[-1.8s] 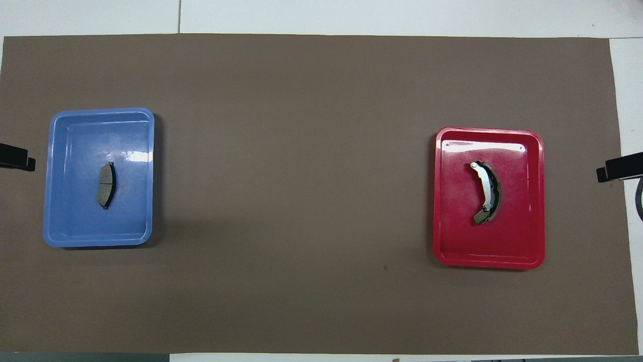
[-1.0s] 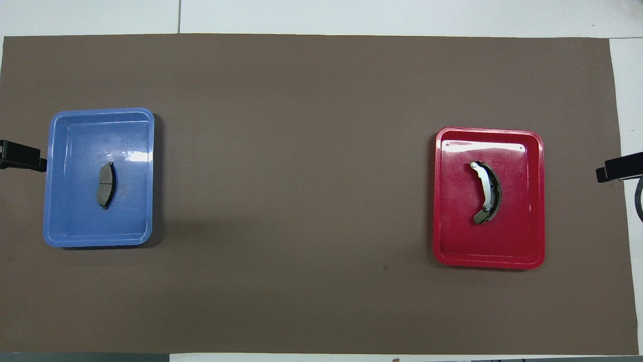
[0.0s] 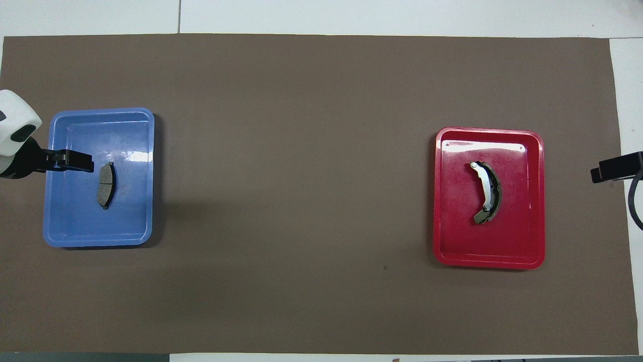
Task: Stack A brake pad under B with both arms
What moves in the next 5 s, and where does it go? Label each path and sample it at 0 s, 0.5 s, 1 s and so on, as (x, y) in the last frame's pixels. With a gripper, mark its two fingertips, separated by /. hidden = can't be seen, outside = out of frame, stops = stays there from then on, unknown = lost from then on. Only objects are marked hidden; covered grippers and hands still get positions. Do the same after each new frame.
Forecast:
small grey brake pad: (106, 185) (106, 185) (106, 185) (106, 185) (102, 188) (101, 177) (163, 170) (243, 174) hidden hidden hidden
robot's left gripper: (85, 165)/(40, 166) (107, 171)/(68, 171) (112, 177)/(76, 177) (119, 185)/(88, 184) (108, 186)/(93, 186) (102, 175)/(85, 175) (165, 166)/(148, 166) (252, 169)/(235, 169) (300, 184)/(284, 185) (301, 187)/(282, 187) (282, 168)/(246, 171)
robot's right gripper: outside/(599, 175) outside/(599, 175) outside/(599, 175) outside/(599, 175) outside/(599, 175) outside/(599, 175) outside/(599, 175) outside/(599, 175) outside/(599, 175) outside/(599, 175) outside/(593, 189)

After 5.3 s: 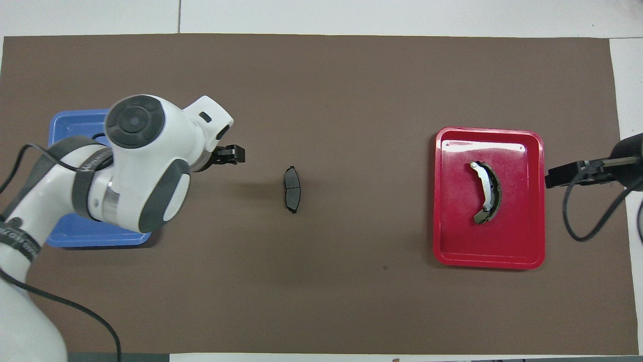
curved brake shoe: (487, 192) (487, 192) (487, 192) (487, 192) (488, 191) (473, 184) (413, 169) hidden hidden hidden hidden
robot's left gripper: (230, 156)/(191, 159) (117, 157)/(72, 158) (49, 155)/outside (30, 157)/outside (25, 159)/outside (48, 158)/outside (64, 158)/(10, 159) (73, 159)/(19, 160) (71, 166)/(18, 167) (63, 166)/(10, 169) (63, 166)/(10, 169)
robot's right gripper: (599, 177)/(550, 181) (517, 185)/(480, 188) (508, 189)/(474, 192) (510, 192)/(480, 194) (502, 192)/(482, 194) (502, 184)/(486, 185) (396, 178)/(378, 182) (323, 196)/(307, 199) (314, 187)/(298, 190) (305, 193)/(290, 196) (306, 192)/(290, 195)

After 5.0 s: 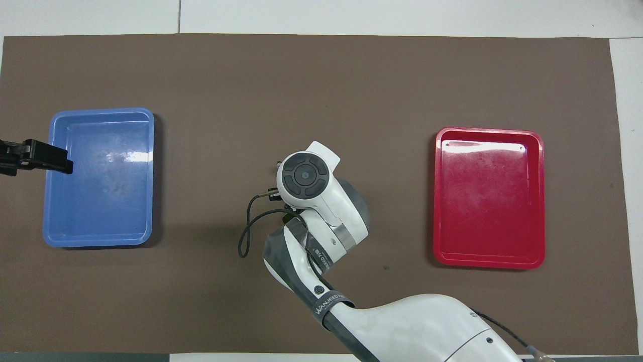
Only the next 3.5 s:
robot's right gripper: (306, 192)/(290, 195) (316, 174)/(280, 179) (349, 154)/(309, 156) (522, 155)/(470, 151) outside/(596, 183) outside/(591, 179) outside/(602, 181) outside/(604, 174)

